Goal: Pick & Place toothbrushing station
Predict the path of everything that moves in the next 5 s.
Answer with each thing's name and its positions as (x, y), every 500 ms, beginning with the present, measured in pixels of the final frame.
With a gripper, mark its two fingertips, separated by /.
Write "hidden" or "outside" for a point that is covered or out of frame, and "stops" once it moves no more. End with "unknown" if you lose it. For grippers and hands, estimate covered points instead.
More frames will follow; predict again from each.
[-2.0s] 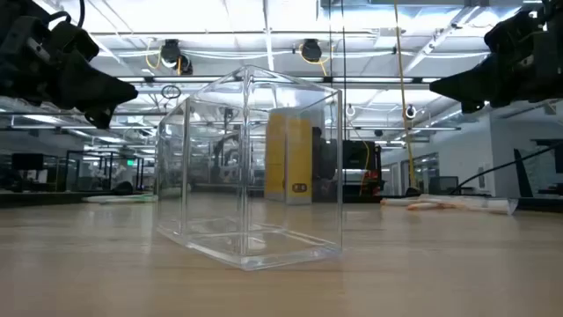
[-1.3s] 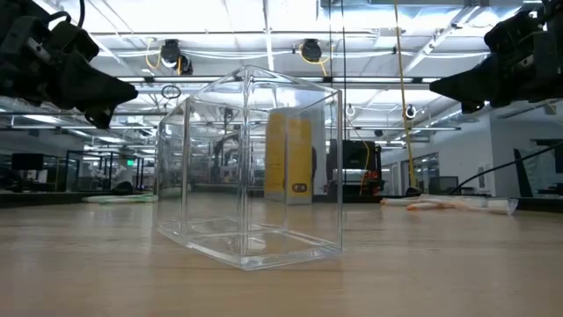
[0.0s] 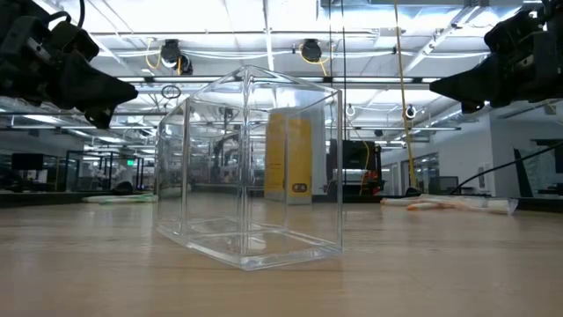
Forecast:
robot's left gripper: (138, 94)/(135, 90) (138, 94)/(135, 90) (138, 94)/(135, 90) (138, 94)/(135, 90) (138, 94)/(135, 90) (145, 51)/(143, 47) (150, 56)/(149, 53) (142, 90)/(144, 89) (142, 136)/(150, 133) (131, 151)/(148, 150) (127, 177)/(144, 181)

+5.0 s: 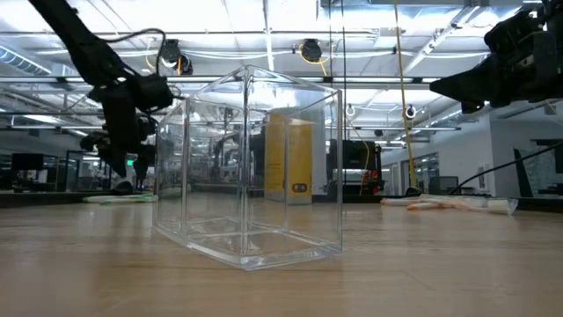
green and white toothbrush: (141, 199) (141, 199) (141, 196) (150, 199) (151, 199) (151, 199) (151, 199) (151, 199) (152, 198) (155, 198) (158, 198)
green and white toothbrush: (139, 201) (139, 201) (139, 199) (142, 201) (145, 201) (145, 201) (145, 201) (145, 201) (147, 201) (150, 201) (155, 202)
green and white toothbrush: (123, 199) (123, 199) (126, 195) (157, 195) (153, 195) (153, 195) (153, 195) (153, 195) (152, 195) (149, 196) (144, 197)
robot's left gripper: (127, 177)/(144, 181) (148, 188)/(164, 191) (154, 196)/(170, 200) (165, 203)/(179, 204) (171, 201)/(184, 202) (169, 169)/(182, 170) (150, 169)/(164, 173) (160, 178)/(174, 181) (167, 184)/(182, 188) (169, 199)/(184, 203) (178, 194)/(190, 198)

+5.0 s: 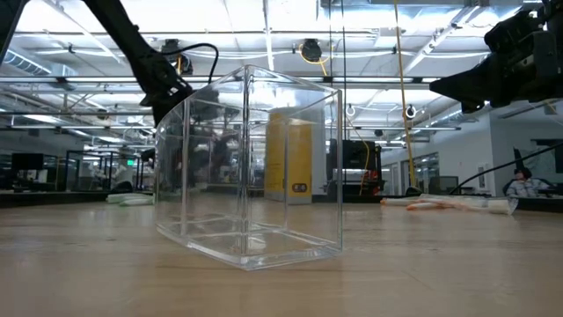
green and white toothbrush: (158, 198) (158, 198) (158, 198) (158, 198) (158, 198) (159, 198) (167, 188) (197, 129) (216, 68) (209, 49) (213, 67)
green and white toothbrush: (144, 197) (144, 197) (144, 197) (144, 197) (144, 197) (141, 197) (127, 197) stops
robot's left gripper: (178, 194)/(190, 198) (192, 192)/(200, 196) (203, 172)/(204, 175) (200, 193)/(197, 197) (202, 201)/(199, 206) (200, 203)/(199, 205) (204, 187)/(204, 188) (239, 97)/(239, 96) outside outside outside

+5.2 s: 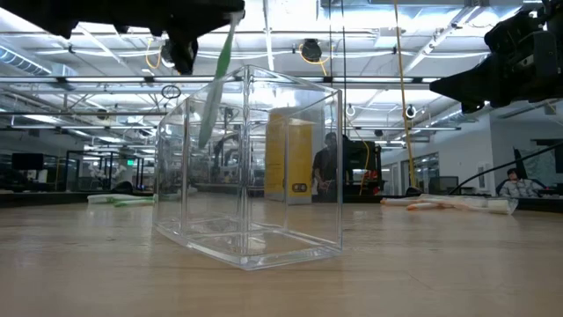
green and white toothbrush: (218, 84) (217, 100) (215, 106) (210, 116) (201, 132) (204, 137) (217, 139) stops
robot's left gripper: (245, 9)/(244, 3) (248, 22)/(247, 17) (246, 31)/(245, 26) (245, 37)/(244, 33) (241, 56)/(240, 51) (241, 59)/(240, 45) (245, 44)/(243, 30) (227, 19)/(227, 6) (185, 55)/(193, 53) (177, 122)/(185, 121) (182, 177)/(191, 176)

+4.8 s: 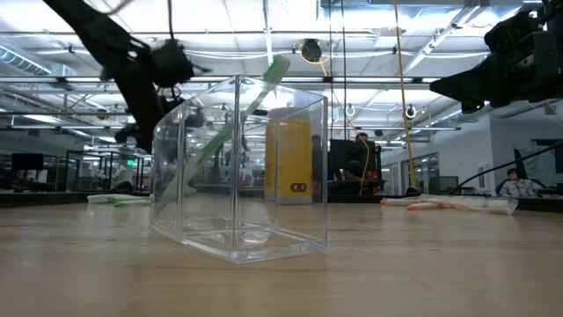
robot's left gripper: (174, 166)/(183, 166) (192, 176)/(203, 176) (175, 188)/(191, 189) (172, 201)/(187, 203) (176, 202)/(185, 203) (177, 203)/(184, 204) (179, 202)/(185, 203) (178, 202)/(185, 203) (179, 202)/(185, 203) (190, 183)/(196, 184) (183, 180)/(189, 181)

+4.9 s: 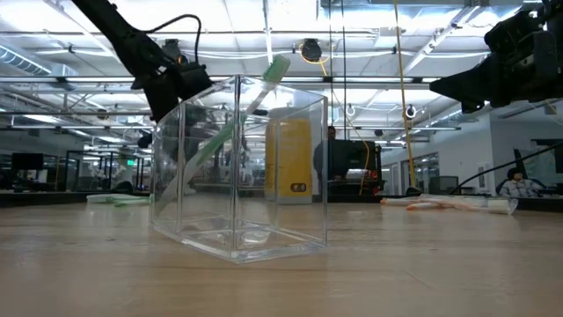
green and white toothbrush: (152, 202) (152, 202) (152, 202) (151, 201) (148, 197) (158, 183) (189, 144) (221, 105) (227, 52) (192, 45) (198, 55)
robot's left gripper: (188, 175)/(194, 175) (176, 195)/(184, 197) (170, 198)/(187, 201) (172, 200)/(181, 202) (177, 200)/(179, 200) (198, 175)/(199, 175) (219, 131)/(220, 131) (250, 85)/(251, 84) outside outside outside

